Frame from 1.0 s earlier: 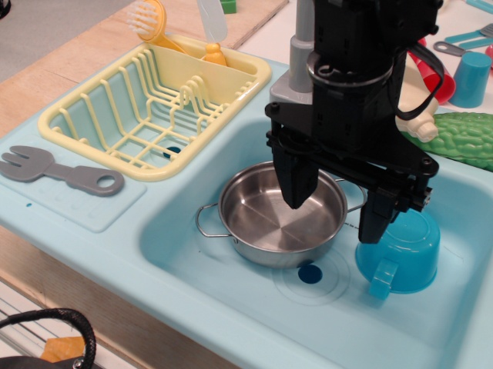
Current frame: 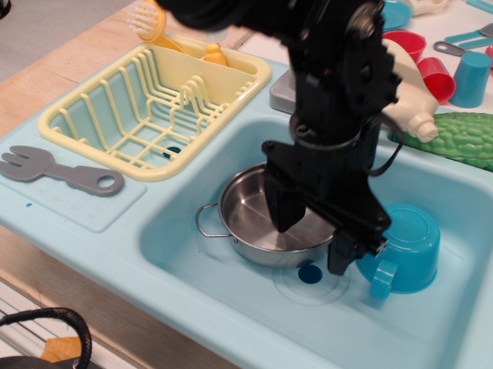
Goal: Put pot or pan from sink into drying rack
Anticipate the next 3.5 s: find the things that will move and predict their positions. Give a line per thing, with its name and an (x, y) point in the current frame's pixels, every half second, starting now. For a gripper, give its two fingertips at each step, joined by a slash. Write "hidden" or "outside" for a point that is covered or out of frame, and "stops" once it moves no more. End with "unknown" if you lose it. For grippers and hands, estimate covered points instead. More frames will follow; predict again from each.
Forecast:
silver two-handled pot: (282, 214) (280, 215) (268, 218) (269, 210) (269, 184) (219, 116) (141, 84) (121, 58)
black robot gripper: (282, 231)/(337, 274) (285, 250)/(328, 285) (298, 261)/(310, 277) (305, 251)/(318, 267) (312, 231)/(325, 247) (261, 156)/(273, 170) (178, 111)/(189, 122) (149, 81)/(158, 91)

